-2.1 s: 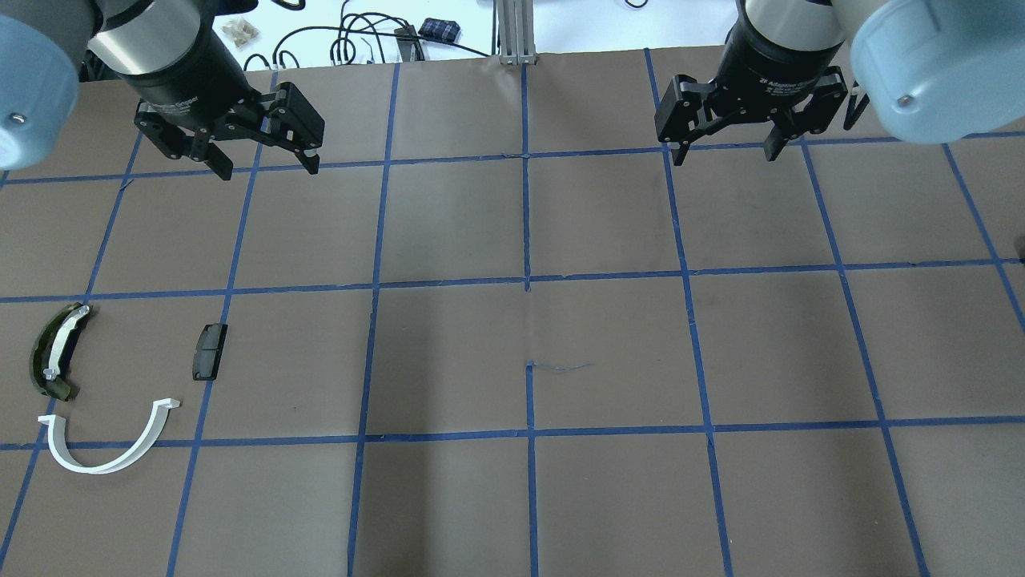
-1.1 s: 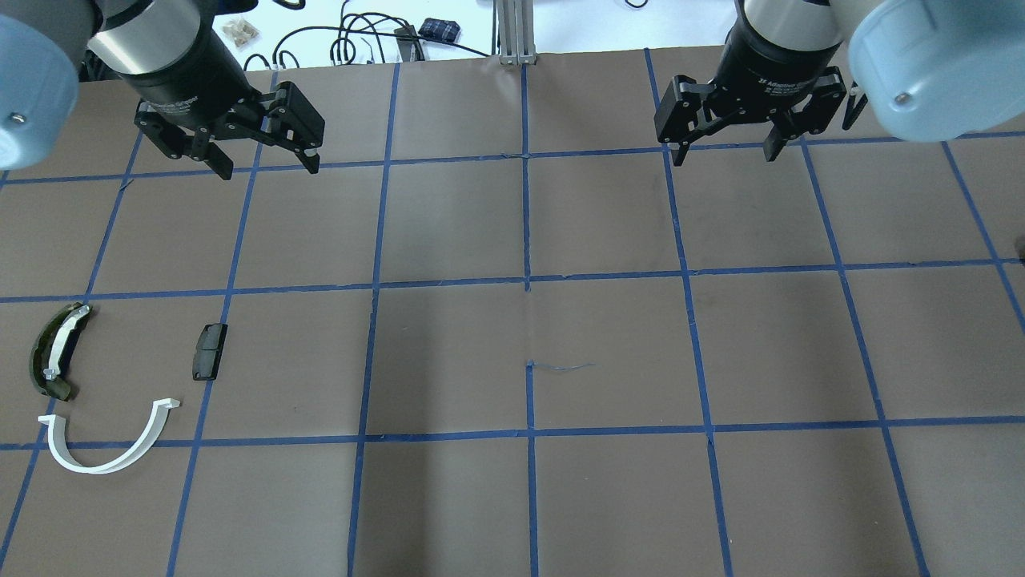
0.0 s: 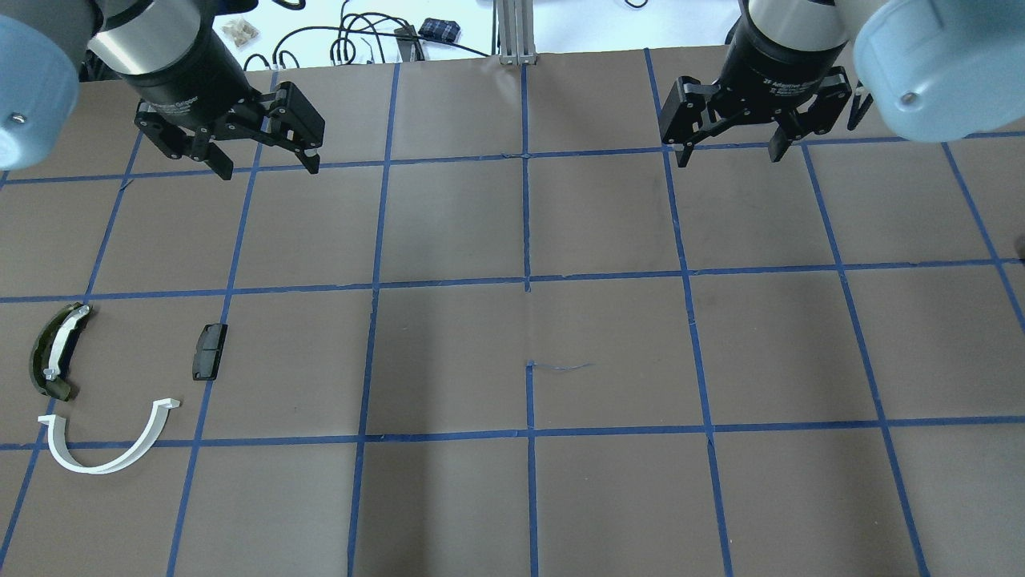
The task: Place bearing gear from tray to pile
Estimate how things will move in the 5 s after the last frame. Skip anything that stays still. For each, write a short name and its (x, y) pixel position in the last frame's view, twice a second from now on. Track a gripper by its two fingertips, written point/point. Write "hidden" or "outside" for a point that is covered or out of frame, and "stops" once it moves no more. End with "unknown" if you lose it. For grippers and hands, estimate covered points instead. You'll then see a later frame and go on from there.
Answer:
robot's right gripper: (684, 159)/(770, 155) (727, 162)/(814, 154) (909, 179)/(984, 162) outside outside outside outside outside outside outside outside

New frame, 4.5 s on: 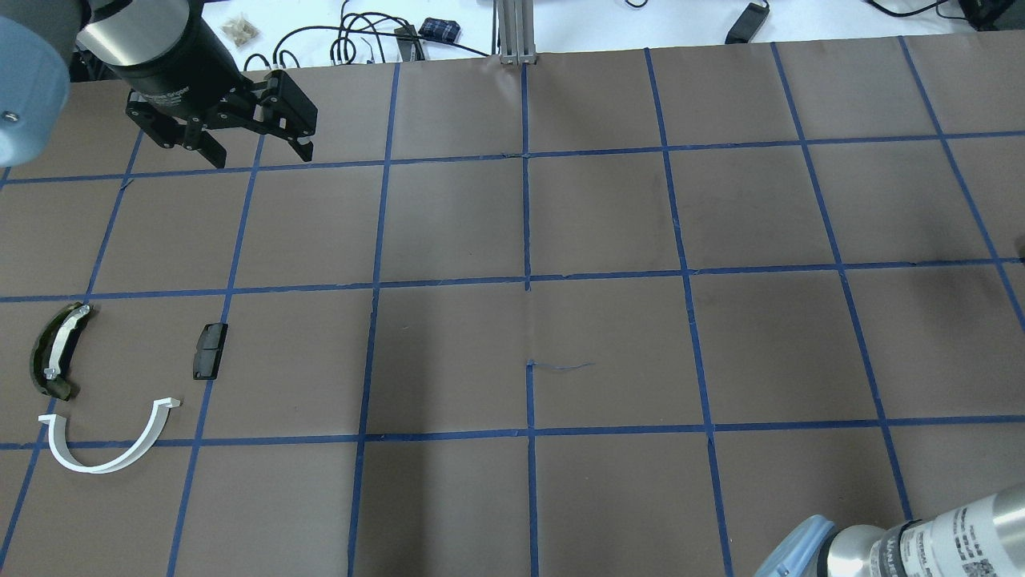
small black bearing gear: hidden hidden hidden (742, 197) (646, 229) (549, 262) (527, 276) stops
robot's left gripper: (227, 162)/(307, 155) (227, 161)/(307, 155) (227, 161)/(307, 154) (228, 161)/(307, 155) (228, 162)/(308, 155) (228, 163)/(308, 156) (228, 161)/(307, 154) (228, 161)/(307, 154) (243, 159)/(321, 151) (376, 170)/(445, 161) (472, 223)/(530, 217)
robot's right gripper: outside outside (876, 190)/(884, 179) (728, 197)/(739, 188) (601, 228)/(614, 223) (531, 261)/(545, 257) (522, 267)/(550, 260) (590, 213)/(647, 206) (744, 171)/(803, 163) (938, 189)/(990, 168) outside

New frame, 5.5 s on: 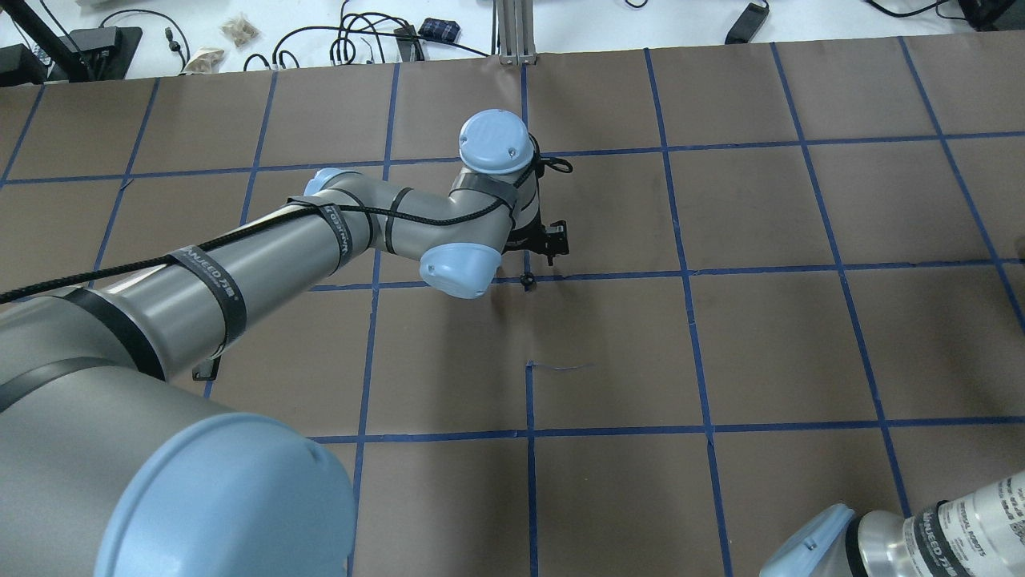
small black bearing gear: (527, 280) (527, 280) (527, 278) (469, 268) (358, 254) (226, 263) (132, 320) (126, 362) (126, 370) stops
small black bearing gear: hidden hidden hidden hidden hidden (842, 165) (637, 201) (529, 250) (520, 269) stops
robot's left gripper: (497, 261)/(548, 258) (503, 281)/(550, 280) (518, 283)/(539, 282) (512, 267)/(529, 267) (393, 241)/(411, 242) (203, 265)/(221, 268) (99, 334)/(115, 336) (114, 358)/(130, 360) (77, 315)/(116, 318) (114, 225)/(159, 231) (300, 199)/(347, 203)
robot's right gripper: outside outside outside outside outside (836, 155)/(847, 146) (614, 195)/(628, 192) (522, 257)/(535, 256) (526, 241)/(562, 239) (618, 163)/(692, 165) (674, 162)/(759, 161)

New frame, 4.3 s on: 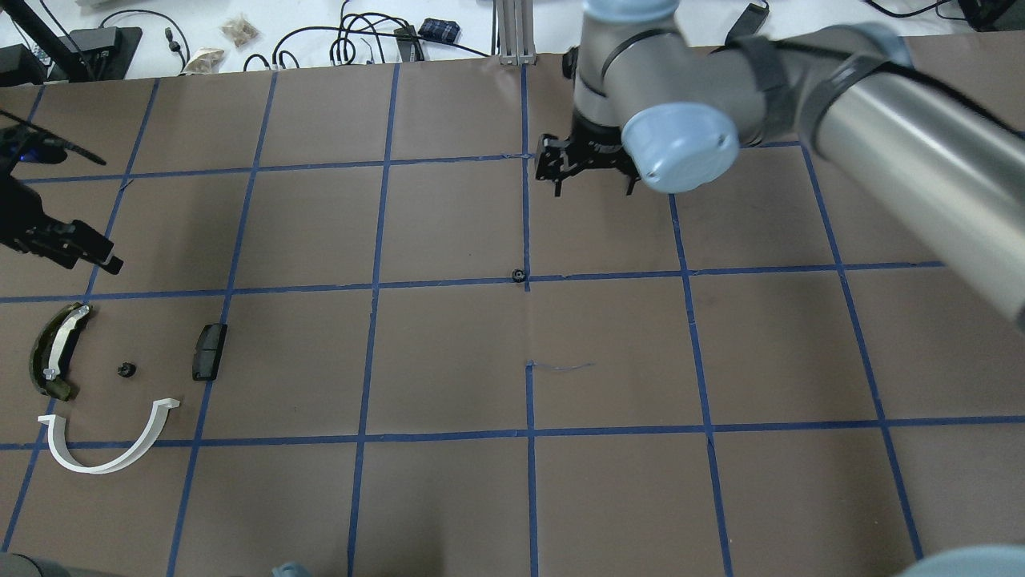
small black bearing gear: (519, 276) (519, 276) (519, 276) (519, 276) (519, 276) (519, 276) (476, 254) (372, 247) (232, 277) (194, 315) (155, 353)
robot's left gripper: (76, 264)/(118, 269) (210, 201)/(256, 205) (387, 219)/(430, 221) (471, 258)/(515, 255) (494, 276)/(533, 271) (508, 279)/(530, 277) (501, 261)/(514, 260) (366, 238)/(380, 238) (207, 282)/(221, 284) (138, 344)/(151, 344) (143, 362)/(156, 362)
robot's right gripper: (564, 190)/(627, 190) (660, 156)/(742, 157) (684, 165)/(771, 162) stops

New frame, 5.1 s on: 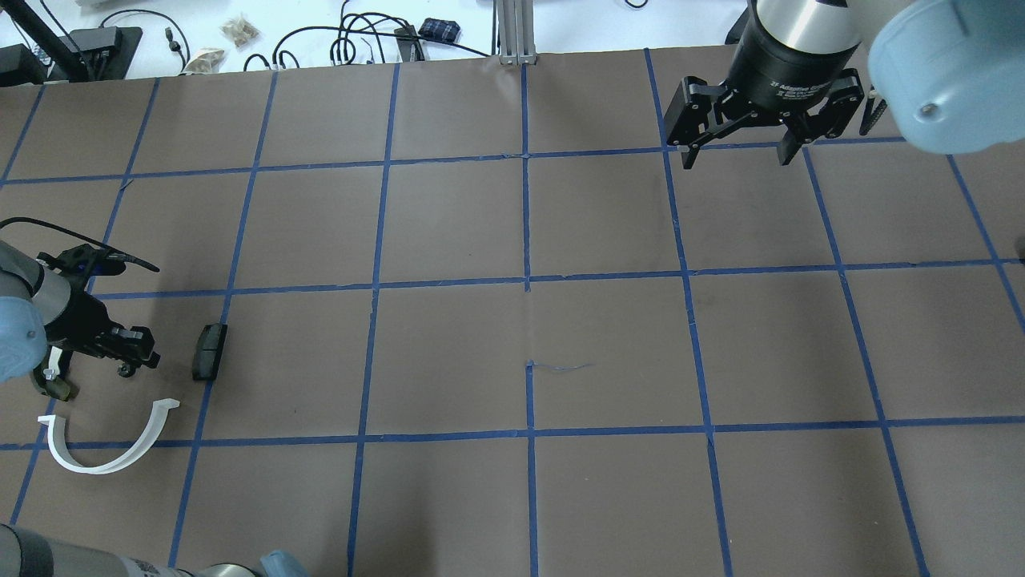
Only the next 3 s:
robot's left gripper: (143, 362)/(156, 362) (132, 365)/(145, 366) (110, 345)/(151, 347) (140, 297)/(191, 300) (213, 218)/(287, 210) (220, 191)/(307, 184) (194, 195)/(279, 182)

